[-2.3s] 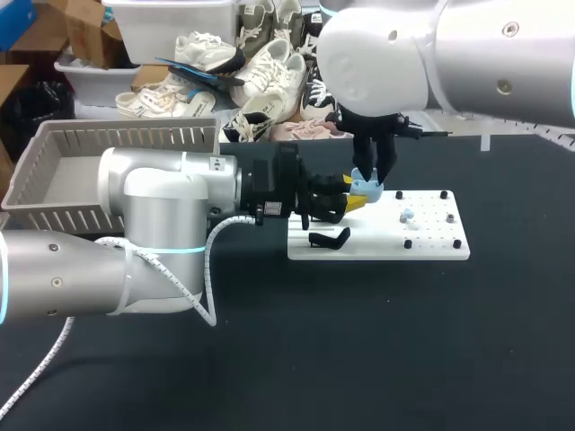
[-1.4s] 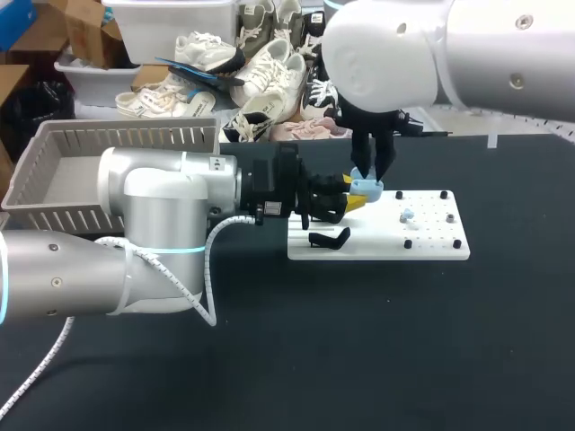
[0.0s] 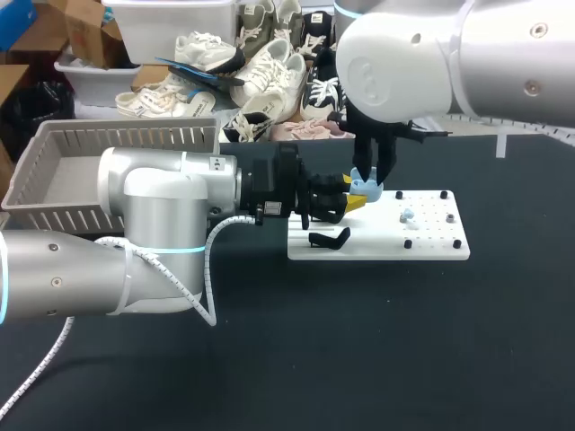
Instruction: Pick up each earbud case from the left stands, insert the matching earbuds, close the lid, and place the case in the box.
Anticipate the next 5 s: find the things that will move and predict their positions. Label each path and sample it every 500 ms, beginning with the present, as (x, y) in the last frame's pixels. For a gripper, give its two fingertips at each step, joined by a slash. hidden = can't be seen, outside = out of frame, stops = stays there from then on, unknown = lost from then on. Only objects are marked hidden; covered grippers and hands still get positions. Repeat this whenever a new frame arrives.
robot's right gripper: (371, 180)/(380, 182) (371, 183)/(380, 185) (363, 183)/(385, 189) (363, 182)/(384, 188) (368, 190)/(388, 196) (375, 189)/(395, 194) (379, 170)/(403, 176) (404, 176)/(431, 182) (408, 185)/(435, 192) (410, 199)/(434, 208) (400, 203)/(423, 212)

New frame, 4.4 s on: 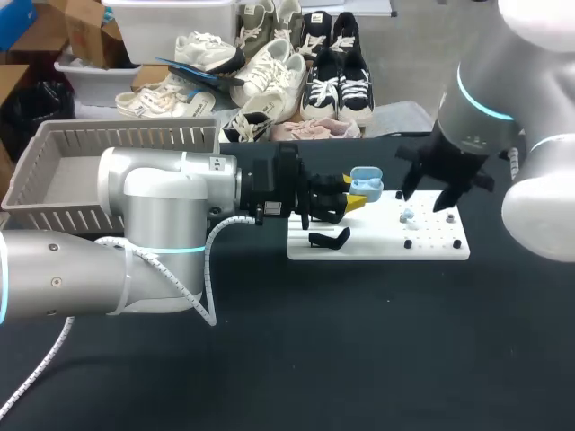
light blue earbud: (407, 215) (407, 215) (407, 215) (407, 215) (407, 215) (407, 215) (407, 215) (407, 215) (407, 215) (419, 214) (431, 213)
robot's right gripper: (411, 198)/(435, 206) (401, 204)/(424, 213) (400, 205)/(423, 215) (402, 207)/(425, 217) (402, 212)/(423, 221) (400, 213)/(420, 222) (400, 213)/(418, 222) (401, 214)/(416, 221) (404, 217)/(412, 221) (406, 215)/(413, 219) (424, 209)/(433, 213)

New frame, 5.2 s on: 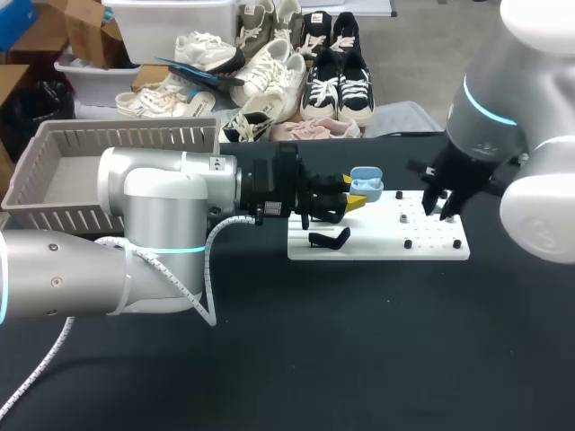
light blue earbud: (436, 212) (428, 211) (419, 201) (409, 177) (394, 172) (383, 174) (373, 178) (365, 181) stops
robot's right gripper: (432, 212)/(441, 215) (429, 216)/(438, 217) (413, 203)/(422, 202) (406, 174)/(415, 171) (387, 170)/(395, 167) (375, 174)/(382, 171) (363, 177)/(371, 174) (360, 179)/(367, 176) (362, 180)/(369, 177) stops

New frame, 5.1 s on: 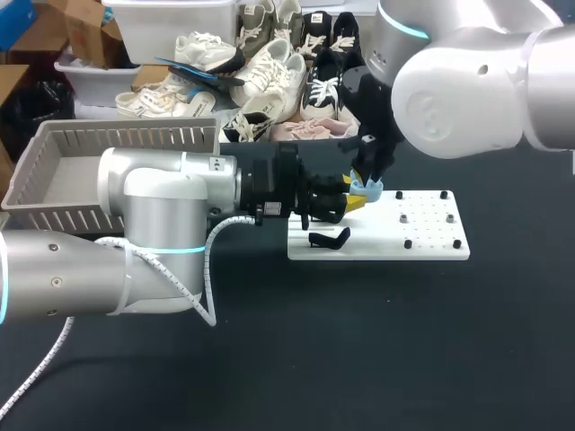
robot's right gripper: (364, 181)/(372, 178) (362, 179)/(370, 176) (361, 176)/(368, 173) (360, 176)/(368, 173) (360, 178)/(367, 175) (361, 183)/(368, 180) (361, 184)/(368, 181) (360, 184)/(367, 181) (359, 184)/(366, 181) (357, 184)/(369, 180) (363, 166)/(377, 161)

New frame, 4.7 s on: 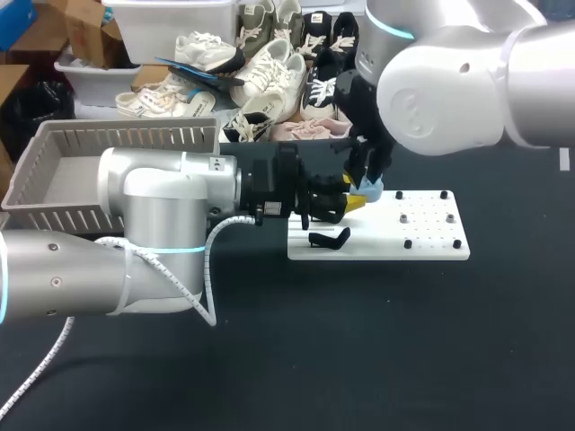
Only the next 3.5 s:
light blue earbud case: (367, 185) (367, 185) (367, 185) (367, 185) (367, 187) (334, 180) (279, 165) (225, 150)
robot's left gripper: (362, 188)/(364, 199) (362, 188)/(364, 199) (362, 188)/(364, 199) (362, 188)/(364, 199) (362, 188)/(364, 199) (362, 188)/(364, 199) (314, 150)/(318, 161) (227, 136)/(233, 147)
robot's right gripper: (357, 184)/(370, 179) (371, 153)/(386, 148) (373, 150)/(389, 146) (369, 161)/(384, 157) (370, 165)/(385, 162) (378, 161)/(393, 159) (437, 167)/(454, 169) (446, 181)/(463, 185)

